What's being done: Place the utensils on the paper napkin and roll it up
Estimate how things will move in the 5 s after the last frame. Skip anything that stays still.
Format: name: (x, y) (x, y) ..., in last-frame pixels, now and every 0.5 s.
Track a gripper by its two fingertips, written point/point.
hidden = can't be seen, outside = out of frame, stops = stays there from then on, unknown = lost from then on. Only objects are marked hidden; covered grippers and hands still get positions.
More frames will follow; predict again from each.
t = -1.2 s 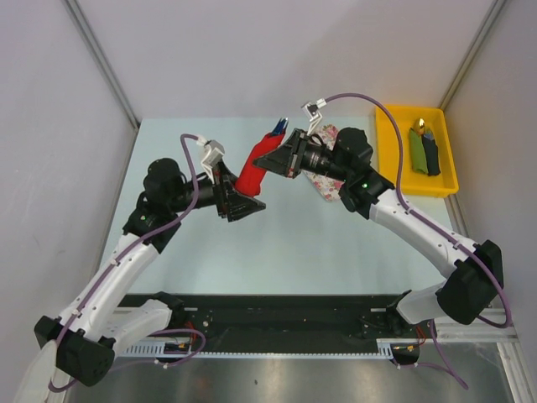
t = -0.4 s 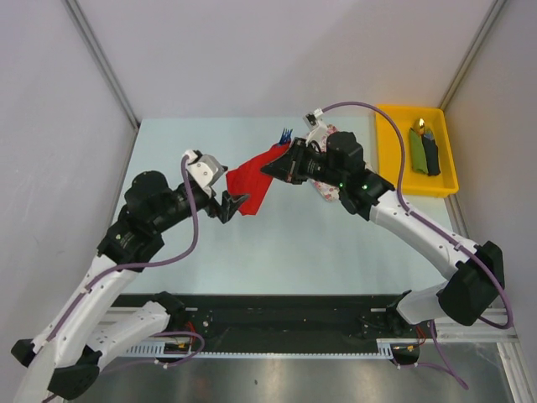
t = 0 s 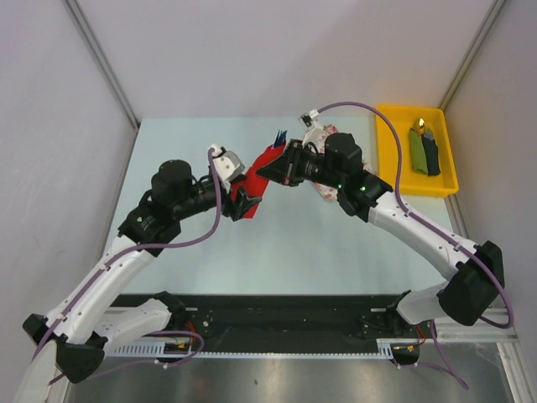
red napkin roll with utensils: (258, 177) (259, 175) (259, 176) (257, 178) (256, 179) (253, 175) (248, 163) (244, 156) (248, 155) (288, 136) (376, 135)
robot's left gripper: (248, 178)/(262, 197) (255, 183)/(263, 194) (258, 191)/(262, 196) (261, 195)/(263, 199) (262, 206)/(262, 207) (261, 200)/(261, 200) (260, 187)/(260, 188) (258, 180)/(258, 180) (258, 176)/(262, 185) (254, 185)/(265, 199) (259, 200)/(270, 217)
robot's right gripper: (258, 172)/(258, 172) (255, 171)/(255, 171) (254, 169)/(254, 169) (252, 171)/(252, 171) (251, 173)/(251, 173) (247, 173)/(251, 164) (249, 170)/(255, 165) (246, 171)/(247, 170) (250, 168)/(250, 168) (288, 146)/(288, 146) (401, 134)/(401, 134)

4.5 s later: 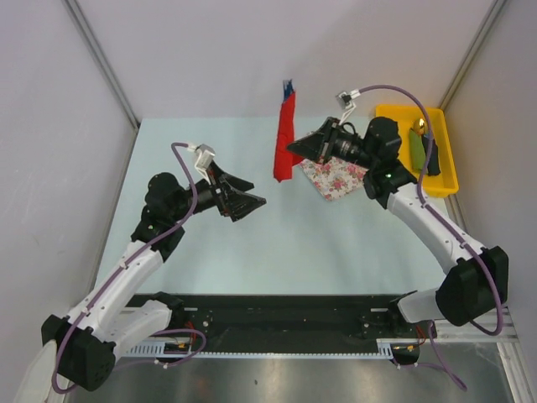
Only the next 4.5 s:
red napkin roll with utensils: (286, 136) (374, 135) (405, 137) (392, 142) (390, 144) (388, 146) stops
robot's left gripper: (254, 185)/(265, 199) (259, 200)/(270, 217) (258, 206)/(270, 223) (258, 212)/(271, 226) (257, 216)/(271, 228) (255, 215)/(268, 226) (254, 215)/(268, 226) (249, 214)/(265, 224) (235, 187)/(253, 194) (213, 170)/(237, 177)
robot's right gripper: (288, 146)/(288, 146) (401, 134)/(401, 134) (408, 144)/(408, 144) (394, 147)/(394, 147) (390, 150)/(390, 150) (387, 151)/(387, 151) (384, 147)/(394, 151) (388, 147)/(398, 149) (399, 117)/(419, 120) (351, 165)/(372, 159)

